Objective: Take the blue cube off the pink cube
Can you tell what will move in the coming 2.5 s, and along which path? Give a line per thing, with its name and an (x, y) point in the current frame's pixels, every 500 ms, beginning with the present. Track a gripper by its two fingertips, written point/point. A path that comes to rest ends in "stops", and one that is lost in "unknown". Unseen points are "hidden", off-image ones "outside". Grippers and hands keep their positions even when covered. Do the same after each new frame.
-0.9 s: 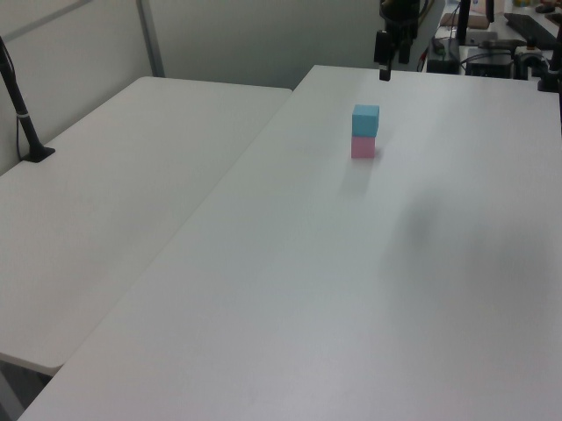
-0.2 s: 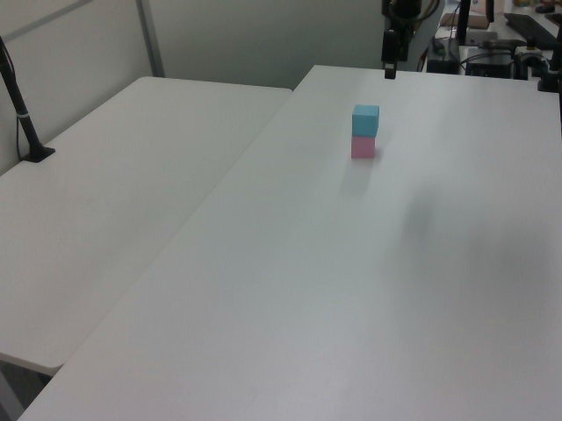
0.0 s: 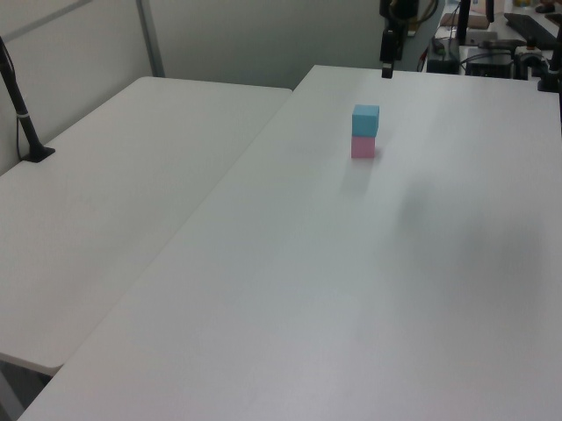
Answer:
blue cube: (365, 121) (365, 121) (365, 121) (365, 121) (355, 134) (342, 151)
gripper: (397, 61)/(388, 78) (380, 85)/(374, 102) (373, 97)/(367, 116) (373, 107)/(368, 125) (366, 112)/(361, 123) (347, 156)/(341, 168)

